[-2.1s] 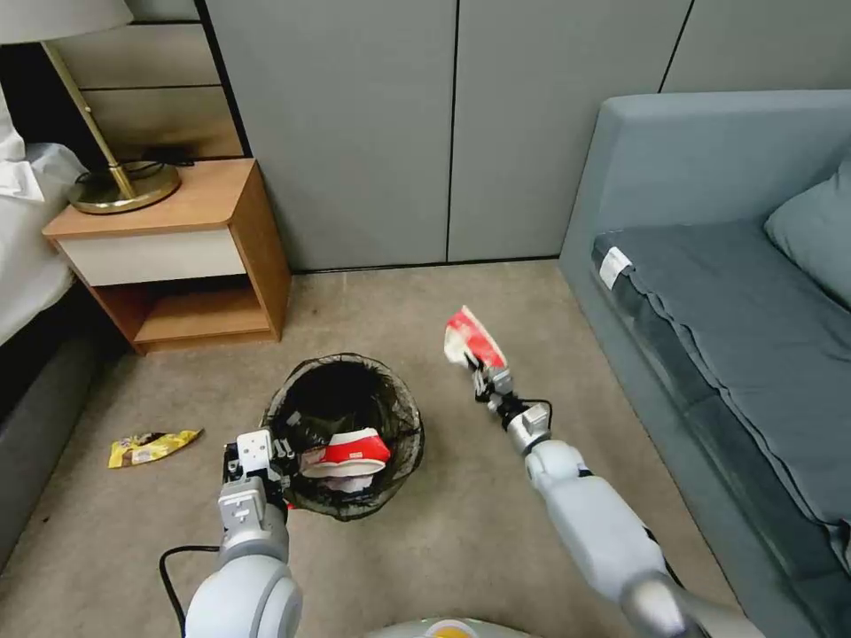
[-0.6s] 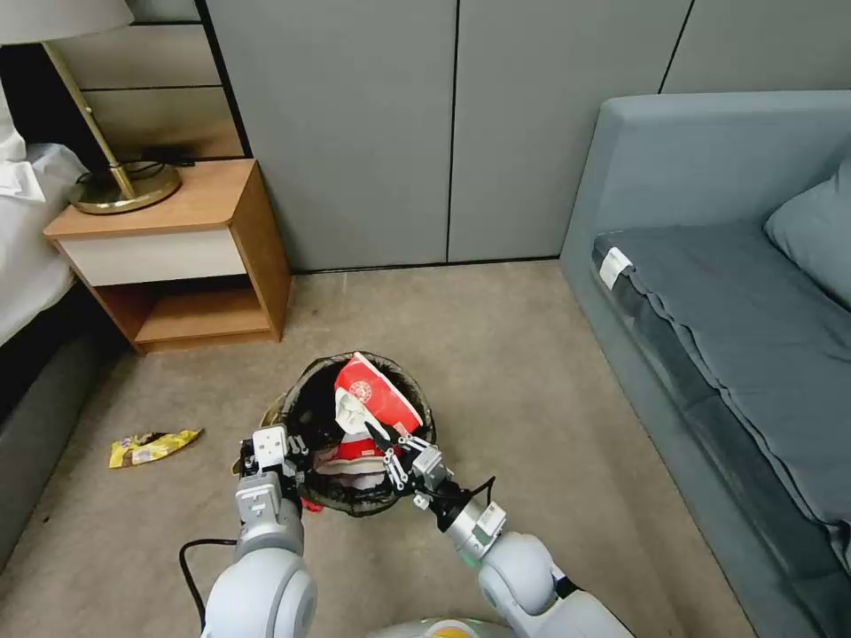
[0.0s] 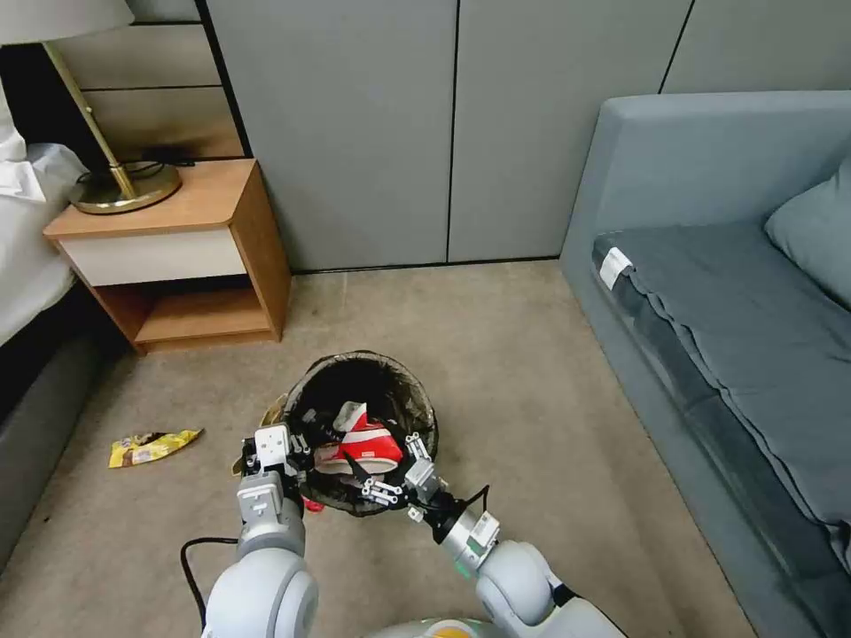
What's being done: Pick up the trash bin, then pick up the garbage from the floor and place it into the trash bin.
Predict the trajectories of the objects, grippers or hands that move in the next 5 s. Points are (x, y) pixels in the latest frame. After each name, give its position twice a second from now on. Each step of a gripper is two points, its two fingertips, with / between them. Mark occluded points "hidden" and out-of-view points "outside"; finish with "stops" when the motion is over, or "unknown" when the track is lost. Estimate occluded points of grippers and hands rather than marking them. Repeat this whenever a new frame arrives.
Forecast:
black lined trash bin: (358, 433) (354, 434) (348, 435) stops
small red wrapper: (307, 504) (307, 504) (306, 504) (307, 504) hidden hidden (462, 469) (492, 473) stops
brown paper bag: (263, 431) (263, 431) (263, 431) hidden hidden hidden (455, 393) (488, 397) stops
yellow snack wrapper: (152, 448) (152, 448) (152, 448) (162, 441) (195, 420) hidden hidden (408, 348) stops
robot's left gripper: (287, 418)/(287, 418) (288, 419)/(288, 419) (280, 421)/(280, 421) (277, 417)/(277, 417) (270, 414)/(270, 414) (267, 412)/(267, 412) (267, 411)/(267, 411) (269, 411)/(269, 411) stops
robot's right gripper: (380, 422)/(347, 455) (392, 371)/(338, 417) (488, 318)/(415, 345) (517, 341)/(452, 362) (513, 346)/(449, 366) (506, 345)/(443, 366) (502, 346)/(439, 367) (507, 347)/(445, 368) (519, 412)/(468, 422) (518, 469)/(472, 479) (516, 459)/(474, 471)

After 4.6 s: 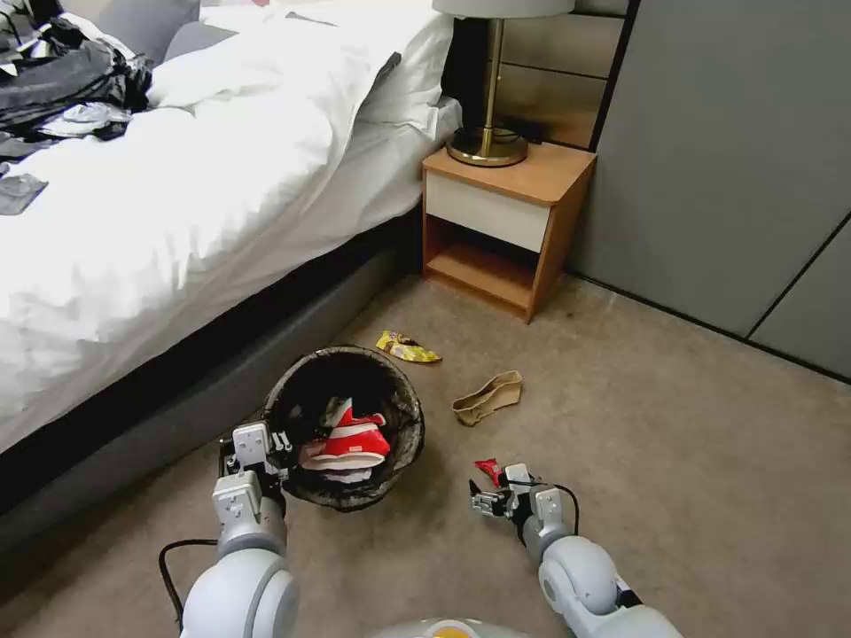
black lined trash bin: (344, 428) (345, 430) (346, 431) (346, 431) (346, 431) (349, 434) (357, 440) (363, 443) stops
red and white paper package: (355, 427) (356, 428) (356, 429) (356, 430) (356, 431) (360, 434) (367, 439) (371, 441) stops
small red wrapper: (492, 473) (492, 473) (493, 471) (495, 464) (498, 450) (454, 364) (364, 402) (355, 412) (382, 440) stops
robot's left gripper: (269, 414)/(270, 414) (270, 417)/(271, 417) (270, 417)/(270, 417) (271, 418)/(271, 418) (271, 418)/(271, 418) (277, 420)/(277, 420) (286, 424)/(286, 424) (292, 427)/(292, 426) stops
robot's right gripper: (517, 471)/(472, 481) (516, 457)/(474, 469) (510, 469)/(485, 476) (503, 473)/(501, 473) (502, 464)/(502, 464) (480, 366)/(479, 366) (362, 417)/(361, 417) (362, 421)/(361, 422) (376, 403)/(352, 423) (391, 395)/(342, 435) (494, 339)/(427, 360)

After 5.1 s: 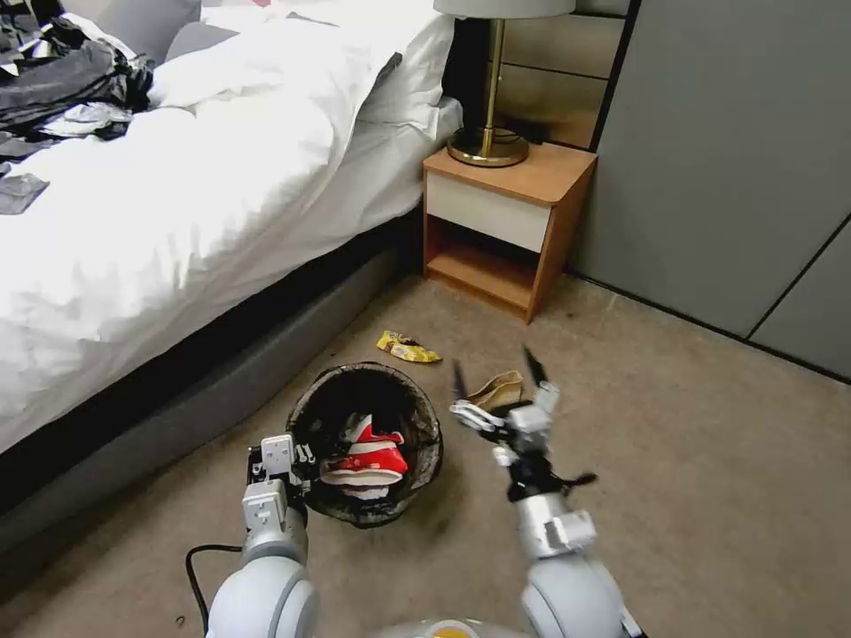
brown paper bag: (488, 397) (488, 397) (488, 399) (489, 411) (489, 424) (489, 424) (489, 424) (489, 424) (497, 405) (508, 374) (520, 343)
yellow snack wrapper: (408, 348) (408, 348) (408, 348) (407, 358) (406, 368) stops
robot's right gripper: (521, 348)/(454, 362) (561, 378)/(495, 381) (555, 376)/(490, 380) (553, 367)/(487, 373) (554, 359)/(489, 364) (550, 382)/(496, 369) (520, 417)/(474, 404) (510, 418)/(467, 405) (494, 431)/(472, 424) (487, 424)/(487, 424) (497, 404)/(497, 404)

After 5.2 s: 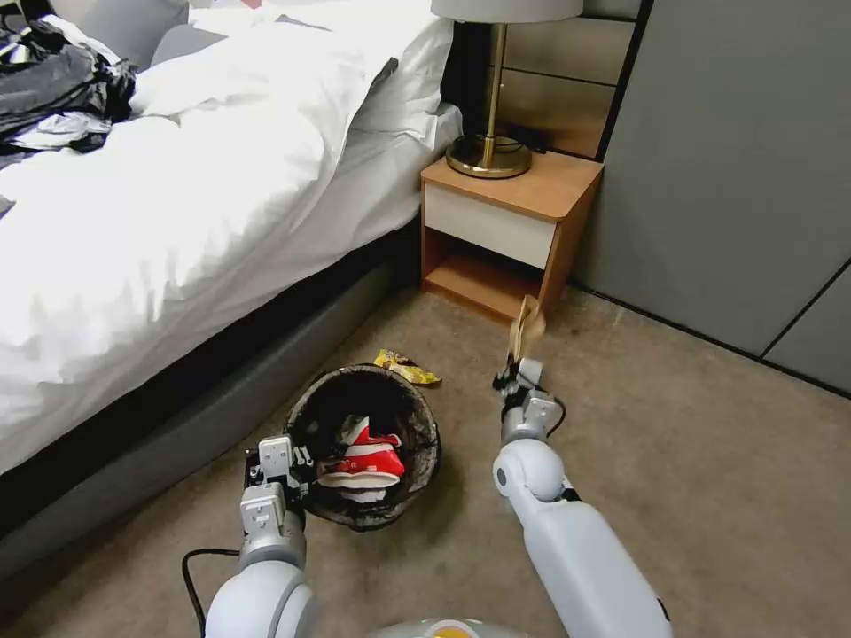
black lined trash bin: (362, 447) (363, 449) (364, 447) (364, 444) (364, 448) (363, 451) (355, 446) (345, 439) (339, 441) (335, 449) (332, 457)
red and white paper package: (370, 445) (371, 447) (371, 446) (371, 443) (370, 445) (370, 447) (363, 440) (356, 431) (350, 432) (347, 441) (343, 449)
small red wrapper: (383, 440) (384, 442) (385, 440) (386, 437) hidden hidden hidden (371, 431) (369, 435) (364, 443) (360, 451)
brown paper bag: (525, 331) (388, 359) (365, 383) (371, 407) (367, 433) (364, 459) (356, 459) (348, 452) (343, 454) (340, 462) (338, 471)
robot's left gripper: (291, 429)/(292, 429) (293, 431)/(293, 431) (294, 428)/(294, 428) (292, 426)/(293, 426) (293, 427)/(293, 427) (293, 432)/(294, 432) (288, 430)/(288, 430) (274, 425)/(275, 425) (262, 428)/(262, 428) (255, 437)/(256, 437) (259, 451)/(259, 451)
robot's right gripper: (512, 353)/(512, 353) (392, 368)/(392, 368) (349, 440)/(349, 440) (376, 424)/(367, 432) (390, 407)/(354, 439) (395, 365)/(338, 412) (520, 324)/(452, 342) (523, 362)/(459, 378) (512, 302)/(455, 322) (445, 300)/(412, 330) (443, 318)/(418, 349)

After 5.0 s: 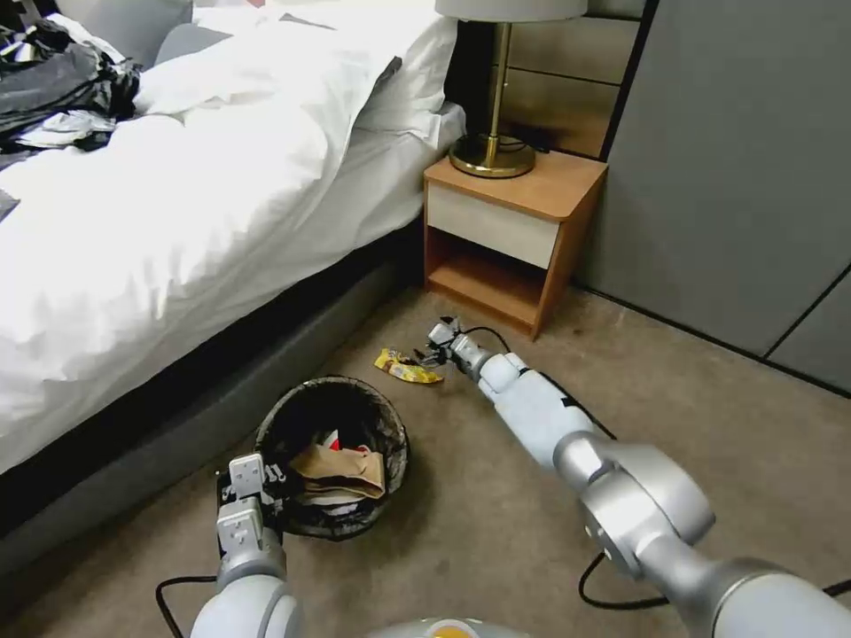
black lined trash bin: (332, 457) (332, 473) (333, 480) (335, 481) (336, 480) stops
red and white paper package: (343, 449) (345, 458) (347, 463) (349, 464) stops
small red wrapper: (360, 451) (360, 461) (361, 467) (362, 468) (364, 467) stops
brown paper bag: (338, 471) (340, 485) (341, 491) (343, 492) (344, 490) stops
yellow snack wrapper: (406, 368) (406, 368) (406, 368) (406, 368) (406, 368) (406, 368) (404, 378) (404, 388) stops
robot's left gripper: (259, 451)/(259, 451) (259, 467)/(259, 467) (259, 470)/(259, 470) (261, 470)/(261, 470) (262, 467)/(262, 467) (264, 466)/(265, 466) (265, 464)/(265, 464) (267, 462)/(267, 462) (267, 462)/(267, 462) (267, 467)/(268, 466) (267, 470)/(268, 470)
robot's right gripper: (443, 318)/(418, 349) (474, 339)/(445, 364) (462, 328)/(434, 354) (457, 329)/(428, 354) (437, 334)/(410, 361) (440, 346)/(412, 372) (439, 358)/(411, 385) (437, 362)/(410, 389) (433, 362)/(406, 390) (443, 362)/(413, 386) (438, 381)/(409, 405)

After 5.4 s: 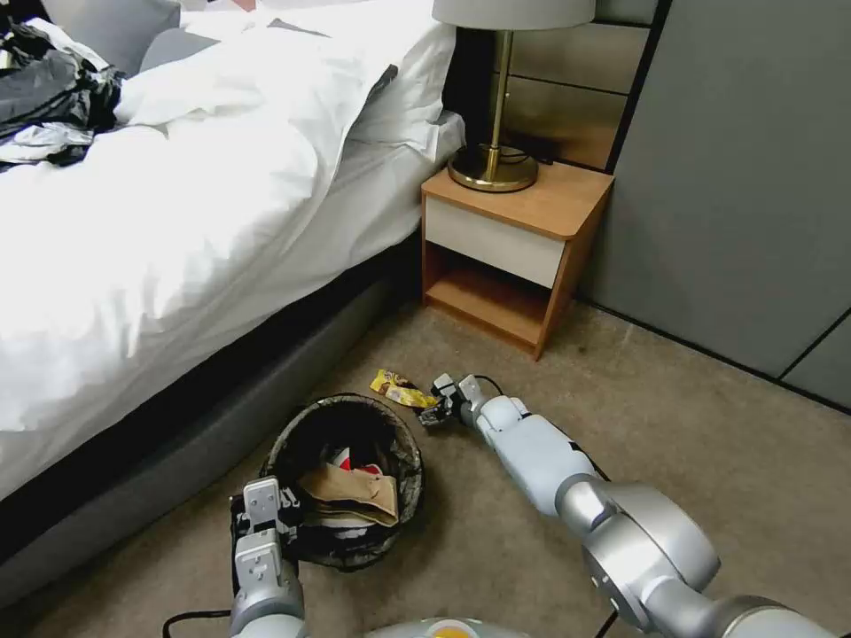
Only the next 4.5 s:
black lined trash bin: (343, 481) (344, 483) (344, 484) (343, 479) (341, 470) (339, 462) (346, 455) (353, 452) (361, 466) (375, 490)
red and white paper package: (356, 467) (357, 467) (358, 468) (358, 463) (359, 454) (360, 446) hidden hidden (388, 444) (403, 465)
small red wrapper: (371, 471) (372, 471) (372, 472) (373, 467) (373, 458) (374, 450) hidden hidden (396, 442) (412, 468)
brown paper bag: (351, 493) (352, 495) (352, 496) (352, 491) (351, 482) (350, 474) (356, 473) (364, 473) (378, 481) (395, 506)
yellow snack wrapper: (404, 389) (404, 389) (411, 378) (410, 358) (400, 337) (390, 317) (372, 325) (355, 352) (355, 417) (366, 453)
robot's left gripper: (269, 470)/(269, 470) (270, 472)/(270, 472) (271, 472)/(272, 472) (272, 471)/(272, 471) (272, 470)/(272, 470) (268, 450)/(268, 450) (281, 446)/(281, 446) (282, 446)/(282, 445) (287, 452)/(287, 452) (304, 482)/(304, 482)
robot's right gripper: (444, 386)/(414, 409) (449, 390)/(422, 410) (440, 397)/(430, 405) (435, 401)/(435, 402) (428, 398)/(428, 398) (382, 363)/(382, 364) (352, 345)/(352, 346) (343, 412)/(342, 412) (343, 485)/(343, 485) (360, 532)/(360, 532)

